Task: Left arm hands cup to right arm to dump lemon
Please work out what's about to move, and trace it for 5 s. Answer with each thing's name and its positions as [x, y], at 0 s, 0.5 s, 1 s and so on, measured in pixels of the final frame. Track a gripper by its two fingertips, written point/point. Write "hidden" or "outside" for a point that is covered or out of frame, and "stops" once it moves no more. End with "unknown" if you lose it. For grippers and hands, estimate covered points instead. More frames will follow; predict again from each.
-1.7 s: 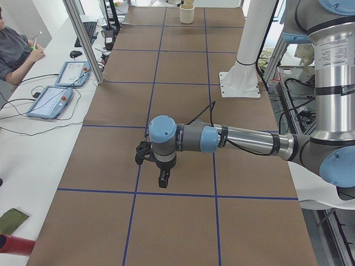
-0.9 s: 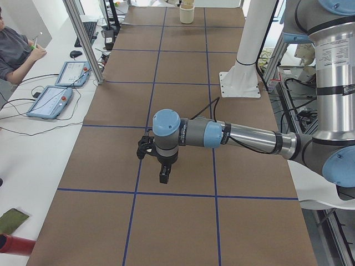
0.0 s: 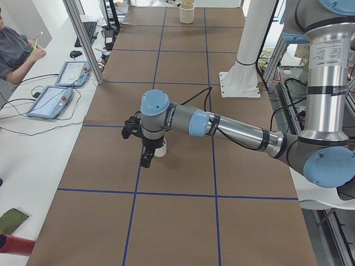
white mug: [159, 147] [159, 147] [159, 147] [159, 147] [159, 147] [159, 147] [159, 147] [159, 147] [159, 146] [159, 145] [160, 131]
robot's left gripper: [147, 166]/[156, 148] [141, 160]/[151, 144] [139, 158]/[149, 142] [146, 156]/[150, 140] [148, 159]/[152, 143] [150, 157]/[154, 142] [152, 154]/[154, 145] [154, 150]/[156, 146] [156, 149]/[156, 148] [157, 149]/[157, 148] [160, 133]/[160, 132]
robot's right gripper: outside outside [165, 1]/outside [165, 7]/[161, 3] [165, 8]/[161, 4] [164, 8]/[161, 4] [164, 9]/[160, 4] [164, 9]/[160, 5] [164, 9]/[160, 5] [164, 9]/[160, 5] [161, 8]/[156, 4]

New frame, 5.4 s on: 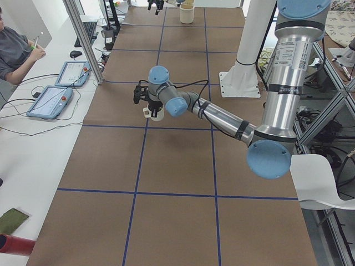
white mug: [156, 112] [145, 86] [138, 65] [140, 58] [143, 53] [146, 52] [148, 51] [150, 50] [152, 49] stops
robot's left gripper: [154, 113]/[154, 113] [145, 87]/[145, 86] [139, 66]/[139, 65] [143, 59]/[142, 58] [147, 54]/[147, 53] [150, 54]/[149, 53] [152, 53]/[152, 52] [154, 51]/[154, 51] [156, 50]/[156, 50] stops
robot's right gripper: [155, 13]/[148, 9] [151, 28]/[143, 21] [154, 43]/[147, 35] [157, 50]/[149, 42] stops

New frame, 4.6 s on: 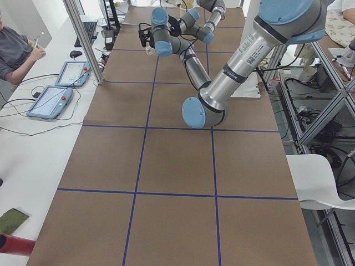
white mug: [154, 49] [154, 48] [155, 48] [155, 47] [155, 47] [151, 40] [145, 31] [149, 22] [156, 13] [167, 9] [176, 5]
robot's left gripper: [158, 50]/[157, 50] [158, 50]/[158, 49] [159, 49]/[159, 48] [160, 49]/[159, 48] [161, 53]/[158, 40] [153, 64]/[151, 49] [148, 93]/[149, 79] [142, 122]/[147, 108] [142, 142]/[149, 127] [145, 154]/[153, 139] [145, 155]/[153, 139]
robot's right gripper: [159, 50]/[150, 39] [159, 49]/[150, 39] [159, 49]/[150, 39] [158, 50]/[150, 40] [158, 50]/[150, 41] [154, 46]/[148, 38] [146, 36]/[142, 29] [147, 24]/[144, 18] [157, 16]/[156, 12] [169, 7]/[168, 5] [178, 3]/[176, 4]

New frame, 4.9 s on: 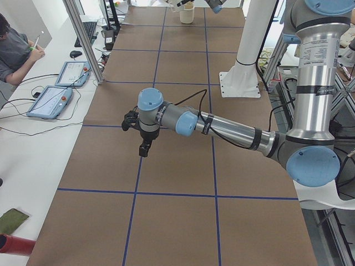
robot's right gripper: [176, 5]/[174, 4] outside/[182, 1] outside outside outside outside outside outside outside outside outside

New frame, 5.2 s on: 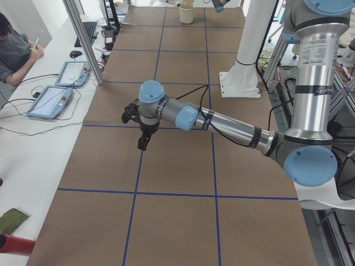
white mug: [174, 0] [174, 0] [174, 1] [172, 1] [169, 1] [164, 7] [156, 23] [148, 37] [144, 44] [141, 51] [142, 53]
robot's left gripper: [144, 149]/[152, 134] [144, 148]/[152, 133] [145, 147]/[153, 132] [145, 147]/[153, 131] [145, 146]/[153, 130] [143, 140]/[149, 125] [140, 130]/[146, 114] [141, 107]/[142, 92] [148, 80]/[146, 66] [147, 65]/[143, 52] [149, 61]/[145, 49]
robot's right gripper: outside outside outside outside outside [160, 2]/outside [151, 25]/[146, 19] [148, 43]/[143, 36] [141, 51]/[137, 43] [140, 56]/[136, 47] [141, 57]/[136, 47]

